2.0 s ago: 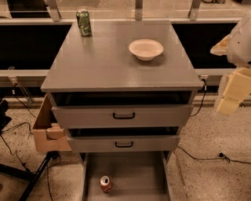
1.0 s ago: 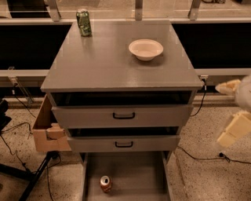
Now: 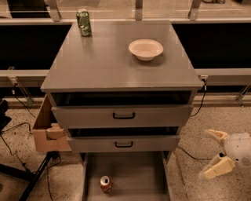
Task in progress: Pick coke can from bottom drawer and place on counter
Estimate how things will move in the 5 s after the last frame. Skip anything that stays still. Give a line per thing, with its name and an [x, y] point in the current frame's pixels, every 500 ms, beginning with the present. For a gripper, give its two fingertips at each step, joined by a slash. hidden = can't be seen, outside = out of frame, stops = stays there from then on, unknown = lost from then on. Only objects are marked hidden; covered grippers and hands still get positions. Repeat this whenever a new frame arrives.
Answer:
robot gripper: [205, 132]/[200, 176] [198, 133]/[191, 177] [175, 138]/[164, 179] [162, 139]/[149, 178] [153, 139]/[142, 176] [143, 148]/[134, 185] [135, 159]/[128, 194] [122, 163]/[118, 197] [110, 166]/[105, 199] [102, 169]/[98, 199] [94, 174]/[91, 193]

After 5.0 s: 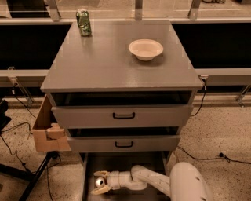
robot gripper: [94, 174]/[91, 193] [94, 175]/[91, 191] [93, 175]/[91, 189] [93, 176]/[91, 189] [93, 176]/[91, 188] [93, 176]/[91, 188] [93, 176]/[91, 188] [93, 176]/[91, 193] [95, 172]/[92, 198] [96, 170]/[92, 199] [94, 169]/[90, 190]

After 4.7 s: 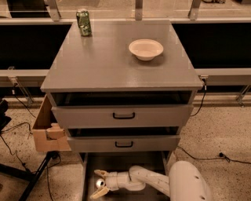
red coke can: [102, 186] [102, 180] [106, 165] [112, 151] [116, 149] [118, 147] [112, 146] [100, 149] [91, 135] [86, 108] [87, 81]
robot gripper: [95, 171]/[91, 197] [94, 169]/[90, 186] [99, 154]/[95, 167] [105, 140]/[100, 151] [110, 136]/[104, 146] [112, 133]/[105, 143] [103, 131]/[97, 143] [90, 133]/[83, 146] [80, 116]/[69, 130] [73, 85]/[59, 100] [75, 55]/[60, 69]

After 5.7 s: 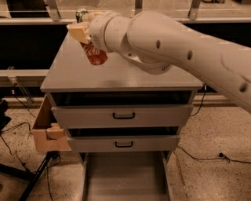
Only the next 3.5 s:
red coke can: [93, 45] [93, 42] [96, 44] [98, 46] stops
robot gripper: [83, 17]/[67, 27] [86, 18]/[73, 26] [90, 22]/[79, 28] [93, 26]/[83, 31] [94, 26]/[82, 32] [97, 25]/[79, 35] [109, 19]/[85, 29] [119, 14]/[95, 22]

